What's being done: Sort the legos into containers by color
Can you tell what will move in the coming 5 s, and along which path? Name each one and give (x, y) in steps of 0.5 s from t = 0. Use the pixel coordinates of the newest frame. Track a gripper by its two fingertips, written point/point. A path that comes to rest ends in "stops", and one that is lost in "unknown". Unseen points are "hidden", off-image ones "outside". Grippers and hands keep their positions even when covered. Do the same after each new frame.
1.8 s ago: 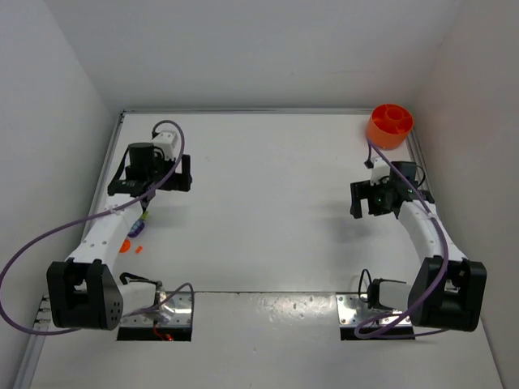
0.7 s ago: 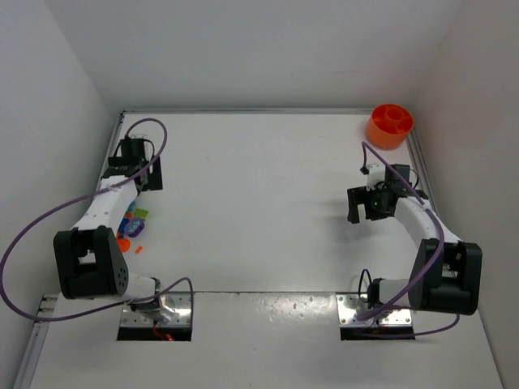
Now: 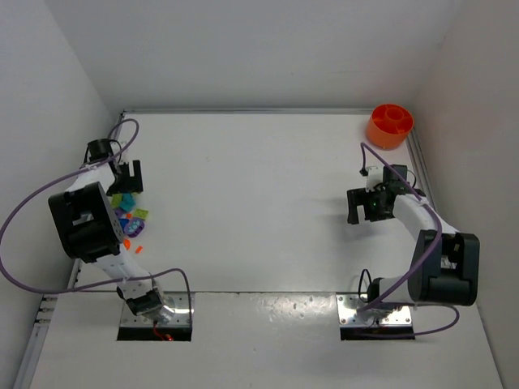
pale lime lego brick: (135, 193) (136, 193) (139, 193) (147, 192) (157, 191) (158, 190) (157, 193) (158, 196) (162, 198) (166, 199) (198, 183)
robot's left gripper: (113, 194)/(139, 191) (116, 190)/(142, 189) (123, 191)/(146, 191) (138, 188)/(156, 189) (163, 183)/(178, 187) (161, 183)/(181, 188) (155, 188)/(175, 193) (147, 196)/(163, 202) (152, 191)/(164, 197) (160, 199)/(166, 203) (193, 177)/(197, 183)
robot's right gripper: (349, 221)/(374, 217) (348, 221)/(374, 218) (348, 222)/(374, 218) (348, 222)/(374, 218) (348, 222)/(374, 218) (348, 222)/(374, 218) (349, 219)/(375, 214) (347, 218)/(373, 214) (347, 218)/(373, 214) (343, 215)/(368, 211) (323, 162)/(338, 166)

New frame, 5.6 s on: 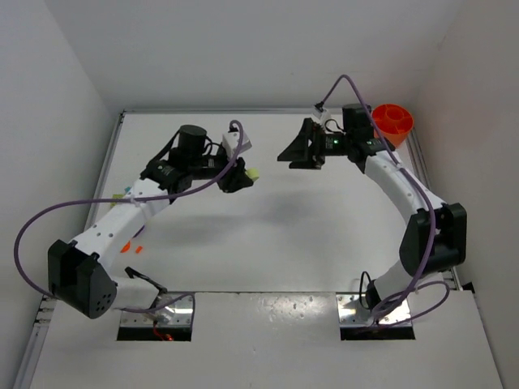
pale lime lego brick: (252, 174) (254, 171) (258, 172) (259, 175) (309, 138) (375, 119) (392, 111) (399, 110) (396, 112) hidden hidden
robot's left gripper: (248, 174)/(253, 182) (253, 170)/(259, 179) (254, 170)/(260, 179) (252, 171)/(259, 180) (223, 149)/(245, 165) (207, 146)/(232, 158) (200, 150)/(225, 160) (199, 149)/(224, 159) (200, 150)/(225, 160) (201, 151)/(226, 161) (176, 144)/(204, 151)
robot's right gripper: (279, 158)/(289, 165) (257, 170)/(267, 175) (250, 170)/(256, 176) (254, 176)/(254, 176) (305, 136)/(308, 135) (376, 114)/(380, 115) (392, 106)/(396, 107) (398, 107)/(402, 108) (396, 109)/(400, 110) (390, 108)/(401, 110) (371, 96)/(390, 95)

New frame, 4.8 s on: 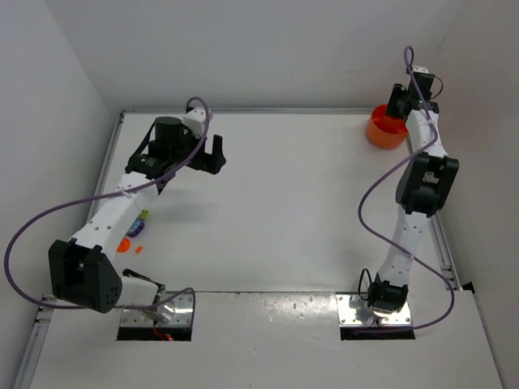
lime green lego brick: hidden (117, 200) (117, 200) (117, 200) (116, 201) (116, 201) (116, 203) (138, 178) (206, 171) (248, 178) (254, 182)
robot's left gripper: (199, 150)/(224, 159) (130, 155)/(160, 156) (103, 196)/(119, 194) (107, 207)/(124, 204) (108, 201)/(124, 198) (110, 202)/(126, 199) (115, 206)/(125, 204) (125, 192)/(134, 191) (208, 168)/(214, 174) (251, 183)/(256, 190) (249, 184)/(254, 191)
robot's right gripper: (388, 111)/(398, 113) (345, 121)/(368, 116) (323, 155)/(343, 149) (320, 164)/(340, 157) (317, 166)/(338, 159) (317, 167)/(338, 160) (316, 167)/(337, 160) (312, 173)/(331, 167) (292, 167)/(306, 168) (262, 177)/(273, 180) (251, 182)/(259, 186)

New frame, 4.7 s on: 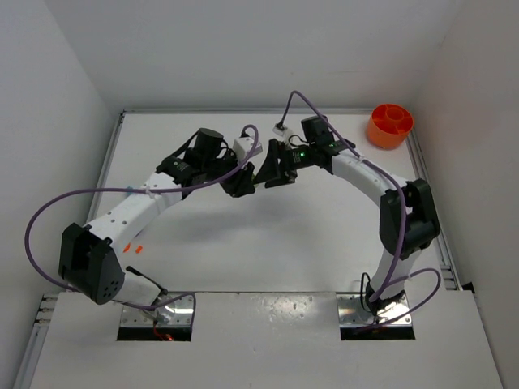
lime green lego brick: (253, 181) (259, 178) (284, 153) (330, 119) (381, 114) (398, 112) (398, 112) (395, 115) hidden hidden hidden
robot's left gripper: (250, 183)/(255, 190) (251, 183)/(256, 190) (242, 173)/(258, 191) (213, 157)/(236, 172) (197, 156)/(221, 168) (198, 157)/(221, 168) (199, 157)/(222, 167) (199, 158)/(222, 168) (179, 150)/(205, 158) (143, 180)/(159, 184) (135, 203)/(154, 207)
robot's right gripper: (253, 182)/(264, 186) (247, 183)/(253, 187) (254, 183)/(257, 184) (333, 111)/(339, 110) (385, 112)/(392, 112) (399, 107)/(405, 107) (395, 112)/(401, 112) (394, 108)/(405, 109) (381, 112)/(394, 112) (343, 138)/(358, 135) (338, 174)/(353, 171)

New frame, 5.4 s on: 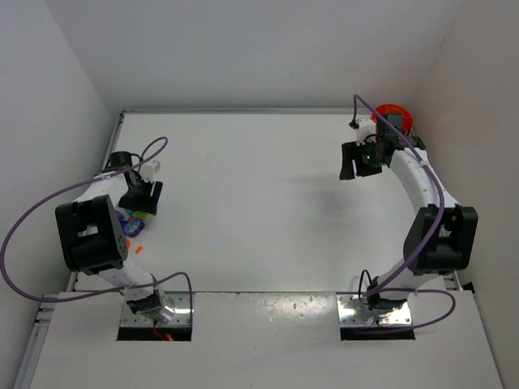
lime green lego brick: (141, 214) (141, 214) (151, 211) (187, 192) (213, 179) (215, 180) (218, 182) (221, 186) hidden hidden hidden
robot's left gripper: (137, 210)/(155, 213) (135, 213)/(152, 216) (150, 209)/(159, 211) (192, 177)/(198, 180) (213, 179)/(214, 176) (215, 179)/(214, 176) (217, 181)/(217, 177) (223, 186)/(222, 182) (222, 185)/(222, 182) (219, 185)/(219, 180) (202, 177)/(207, 172)
robot's right gripper: (341, 177)/(357, 174) (342, 178)/(357, 175) (339, 179)/(354, 176) (313, 172)/(323, 171) (283, 177)/(294, 165) (253, 186)/(260, 165) (227, 195)/(233, 172) (215, 187)/(222, 165) (214, 187)/(219, 171) (216, 187)/(219, 178) (255, 165)/(262, 157)

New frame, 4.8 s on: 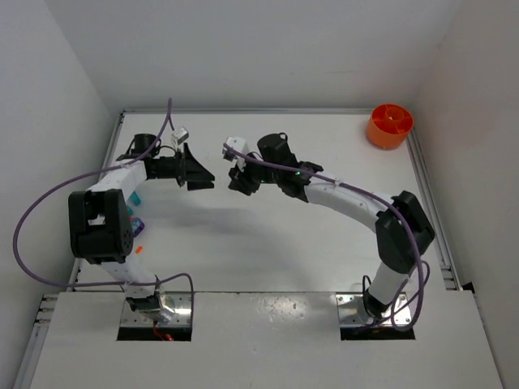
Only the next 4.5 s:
lime green lego brick: hidden hidden (389, 119) (394, 113) (395, 110) (393, 114) (393, 116) hidden hidden hidden
robot's left gripper: (214, 184)/(214, 177) (195, 170)/(209, 169) (187, 164)/(208, 166) (189, 165)/(209, 167) (190, 164)/(210, 165) (190, 164)/(211, 164) (187, 160)/(208, 160) (165, 153)/(191, 156) (114, 189)/(140, 189) (127, 198)/(148, 195)
robot's right gripper: (230, 184)/(234, 175) (328, 129)/(338, 125) (386, 111)/(395, 112) (398, 106)/(407, 108) (396, 101)/(404, 103) (394, 106)/(402, 109) (390, 103)/(408, 107) (374, 111)/(393, 110) (345, 143)/(365, 140) (328, 150)/(347, 146)

